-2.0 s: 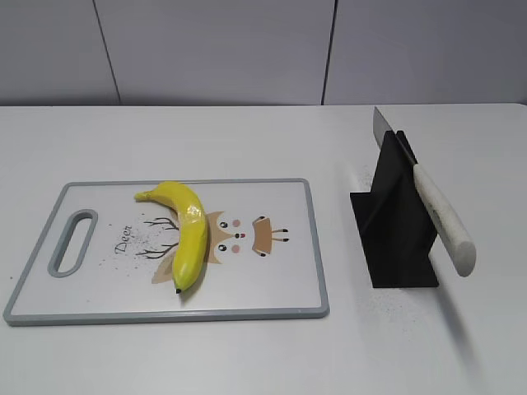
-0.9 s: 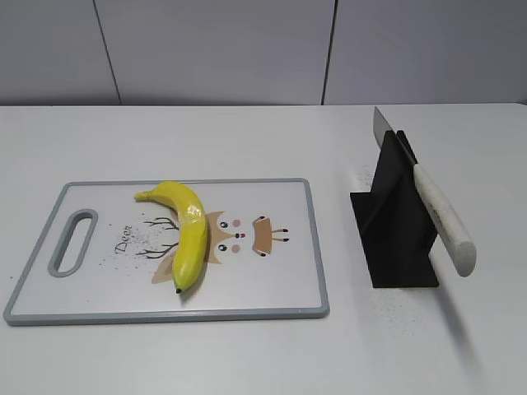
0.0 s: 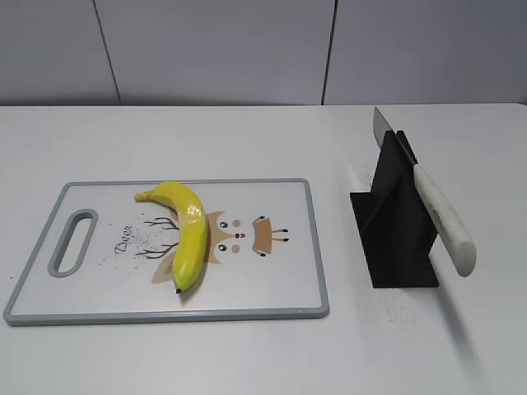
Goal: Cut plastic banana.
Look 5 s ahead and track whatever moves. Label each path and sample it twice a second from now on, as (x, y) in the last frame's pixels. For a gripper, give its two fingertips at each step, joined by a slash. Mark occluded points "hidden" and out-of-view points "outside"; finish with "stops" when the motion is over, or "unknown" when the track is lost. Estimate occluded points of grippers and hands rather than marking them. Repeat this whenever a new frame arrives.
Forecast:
knife with white handle: (420, 181) (420, 181) (420, 181) (420, 181) (420, 181) (420, 181) (429, 145) (438, 108) (440, 58) (363, 70) (286, 109)
robot's left gripper: outside outside outside outside outside outside outside outside outside outside outside/(2, 111)
robot's right gripper: outside outside (525, 191)/outside (429, 217)/(479, 209) (418, 253)/(466, 246) (413, 244)/(448, 241) (429, 250)/(446, 249) (438, 183)/(457, 183) (447, 92)/(465, 90) (402, 106)/(412, 97) (327, 145)/(328, 136)

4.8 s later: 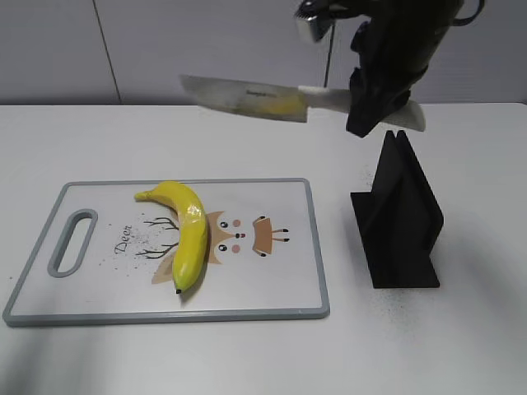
knife with white handle: (301, 101) (252, 125) (214, 147) (213, 161) (219, 190) (223, 194) (216, 156) (223, 143) (250, 135) (282, 101) (315, 82)
robot's left gripper: outside (93, 75)/(98, 126) (144, 136)/(145, 153) (142, 153)/(142, 154) (158, 220)/(158, 221) (159, 215)/(159, 216) (141, 167)/(141, 169) (129, 139)/(130, 157) (103, 72)/(124, 119) outside outside
robot's right gripper: (348, 134)/(352, 125) (299, 154)/(297, 144) (288, 159)/(286, 150) (277, 158)/(275, 149) (283, 209)/(282, 201) (287, 211)/(286, 202) (291, 160)/(289, 150) (297, 153)/(295, 144) (318, 153)/(319, 144) (316, 105)/(324, 100) (331, 130)/(343, 128)

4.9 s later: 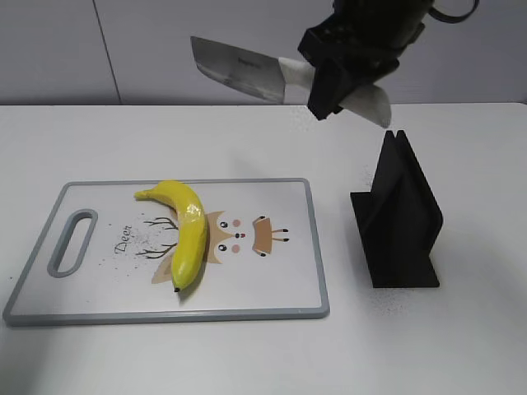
knife with white handle: (290, 80) (395, 89) (459, 115) (451, 117) (444, 126) (435, 143) (430, 149) (427, 153) (429, 174) (421, 184) (421, 184)
robot's right gripper: (318, 117)/(329, 114) (396, 133)/(412, 132) (474, 161)/(493, 161) (451, 157)/(469, 157) (447, 168)/(464, 168) (433, 191)/(450, 191) (439, 178)/(456, 178) (430, 195)/(446, 194) (433, 214)/(450, 214) (410, 182)/(477, 181) (525, 254)/outside

